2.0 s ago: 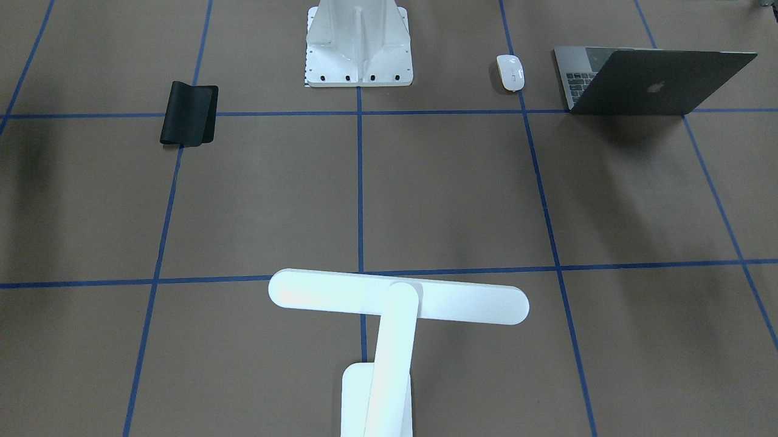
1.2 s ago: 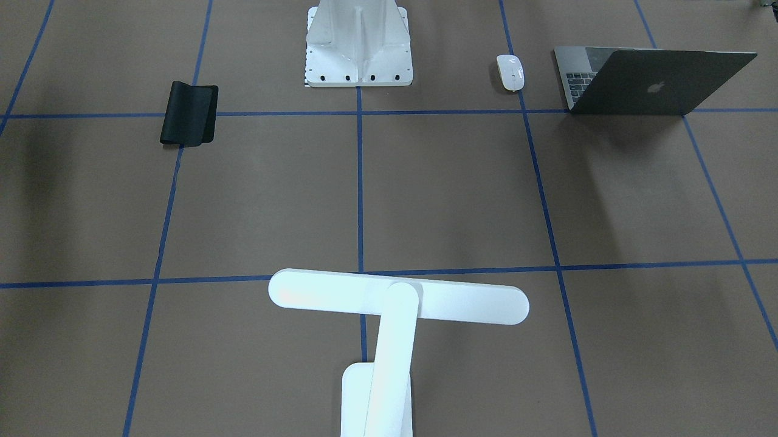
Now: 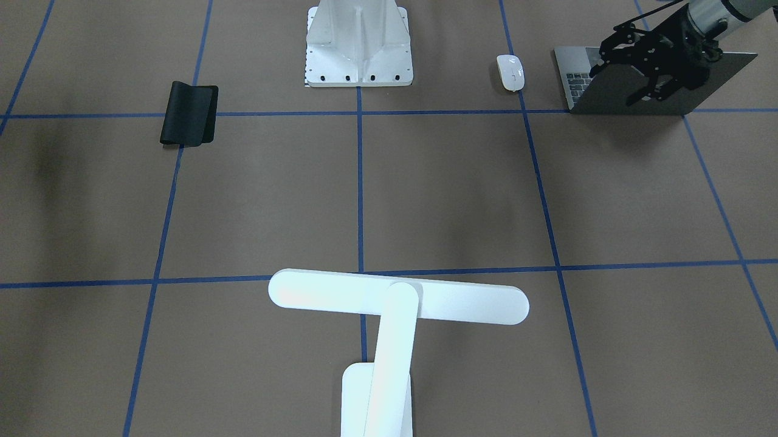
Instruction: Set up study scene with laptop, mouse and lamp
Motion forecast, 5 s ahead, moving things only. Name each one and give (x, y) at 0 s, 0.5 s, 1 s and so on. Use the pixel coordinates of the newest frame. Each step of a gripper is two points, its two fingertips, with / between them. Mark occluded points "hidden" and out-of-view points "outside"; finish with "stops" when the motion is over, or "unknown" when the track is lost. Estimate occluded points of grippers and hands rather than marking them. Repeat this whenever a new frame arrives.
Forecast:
robot's left gripper: (629, 103)/(594, 77) (608, 95)/(581, 61) (614, 89)/(591, 54) (614, 72)/(594, 35) (611, 71)/(592, 33) (616, 74)/(597, 37) (621, 75)/(603, 37) (625, 79)/(609, 42) (625, 81)/(612, 44) (628, 82)/(617, 46) (626, 78)/(619, 52)

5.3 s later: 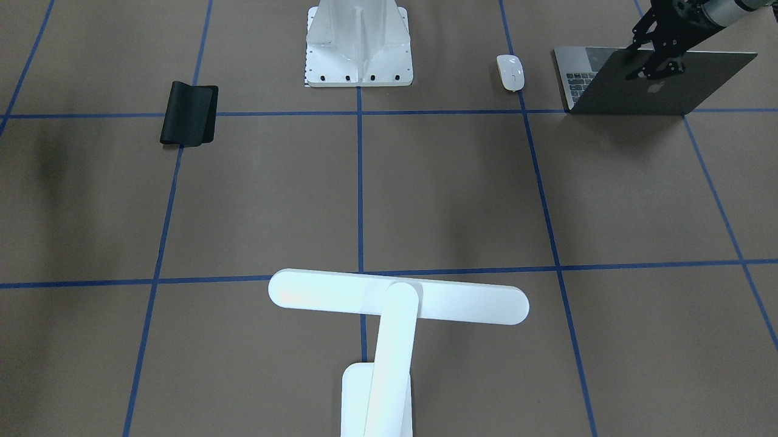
grey laptop: (648, 80) (646, 80) (644, 79) (642, 79) (641, 88) (641, 97) (630, 116) (611, 141) (566, 158) (531, 173) (510, 190)
robot's left gripper: (629, 77)/(623, 56) (635, 78)/(630, 60) (634, 72)/(633, 68) (638, 72)/(637, 70) (645, 74)/(644, 72) (643, 78)/(642, 76) (626, 94)/(625, 92) (599, 120)/(598, 117) (536, 135)/(535, 132) (467, 148)/(467, 146) (453, 173)/(452, 170)

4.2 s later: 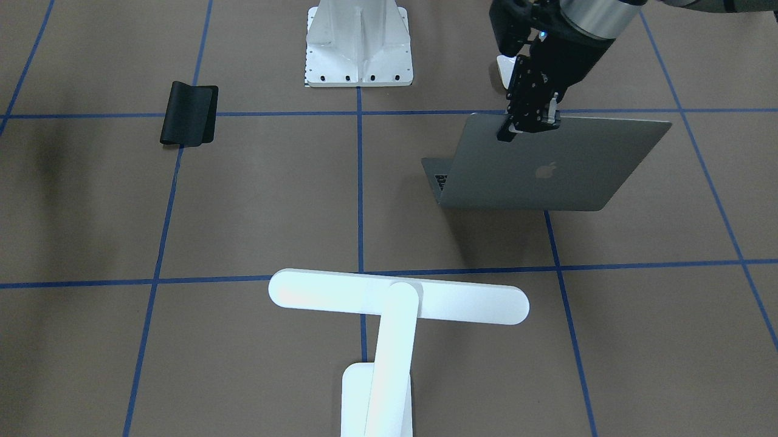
grey laptop: (543, 163) (522, 180) (502, 197) (489, 211) (482, 223) (475, 234) (473, 235) (472, 234) (465, 235) (458, 235) (458, 235)
robot's left gripper: (503, 139)/(503, 137) (457, 156)/(457, 154) (450, 181)/(449, 179) (442, 196)/(442, 194) (437, 218)/(437, 215) (430, 224)/(429, 222) (426, 223)/(426, 221) (424, 222)/(423, 220) (425, 227)/(424, 216) (445, 230)/(439, 199) (544, 219)/(516, 177)

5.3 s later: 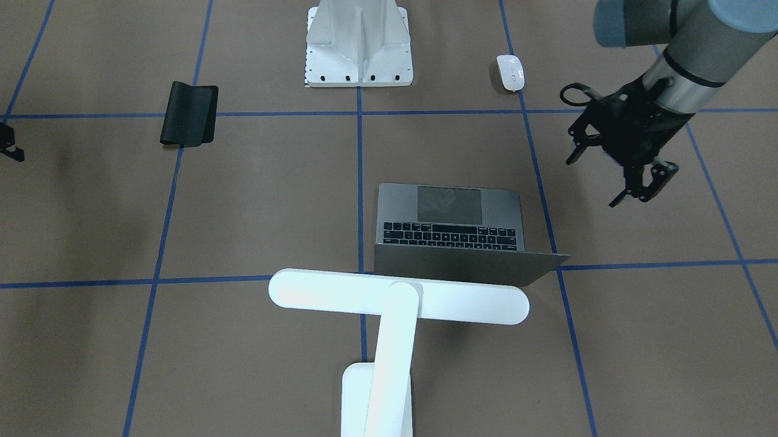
robot's left gripper: (618, 201)/(578, 164) (679, 177)/(630, 157) (689, 165)/(643, 158) (693, 171)/(650, 163) (691, 169)/(650, 160) (691, 168)/(650, 158) stops
robot's right gripper: (25, 154)/outside (116, 132)/(75, 144) (156, 120)/(120, 129) (171, 109)/(137, 116) (172, 107)/(142, 112) (180, 111)/(154, 116) (177, 111)/(158, 115) (171, 110)/(166, 111) (169, 111)/(165, 112) stops

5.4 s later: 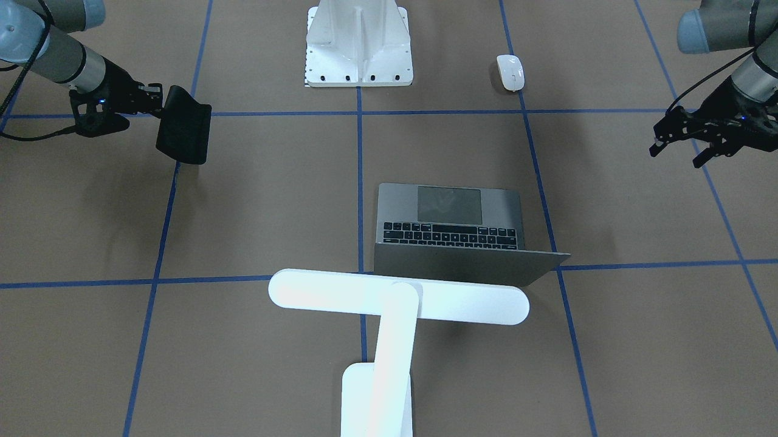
black mouse pad: (184, 126) (202, 149) (224, 174) (250, 202) (274, 227) (289, 240) (304, 253) stops
robot's left gripper: (694, 165)/(653, 154) (688, 161)/(648, 150) (685, 158)/(646, 149) (682, 155)/(645, 150) (681, 154)/(645, 151) (681, 154)/(644, 150) (674, 154)/(638, 150) (607, 137)/(571, 134) (567, 96)/(530, 92) (556, 79)/(520, 76) (540, 70)/(505, 68)
robot's right gripper: (164, 114)/(163, 114) (180, 133)/(180, 133) (210, 154)/(210, 154) (238, 188)/(238, 188) (260, 205)/(259, 205) (272, 203)/(247, 209) (280, 196)/(226, 208) (243, 179)/(186, 193) (234, 178)/(178, 195) stops

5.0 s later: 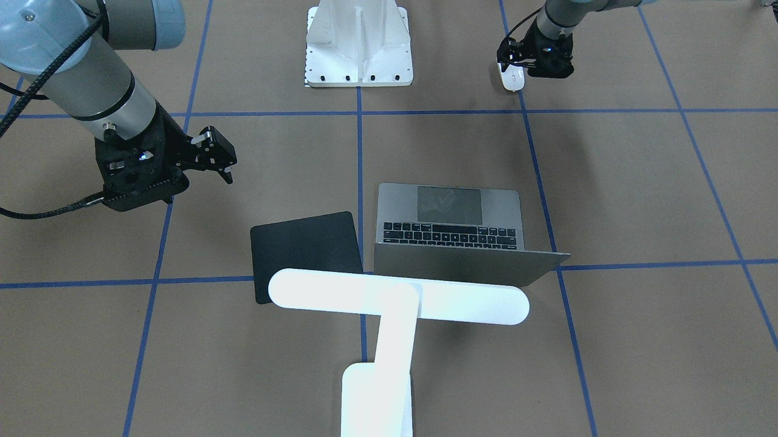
white computer mouse: (511, 72) (511, 72) (511, 72) (510, 72) (510, 72) (509, 73) (492, 81) (472, 90) (451, 100) (417, 134) (382, 173)
robot's left gripper: (540, 71)/(505, 69) (531, 79)/(496, 77) (531, 78)/(498, 76) (527, 74)/(497, 72) (526, 73)/(497, 71) (521, 73)/(498, 71) (517, 70)/(495, 68) (508, 78)/(485, 75) (466, 97)/(440, 93) (433, 139)/(405, 136) (396, 175)/(367, 171)
robot's right gripper: (229, 181)/(174, 199) (229, 180)/(175, 198) (230, 180)/(176, 198) (231, 179)/(177, 197) (232, 179)/(178, 197) (233, 178)/(179, 197) (233, 179)/(179, 197) (226, 181)/(171, 199) (188, 188)/(127, 203) (151, 196)/(88, 207) (136, 200)/(73, 209)

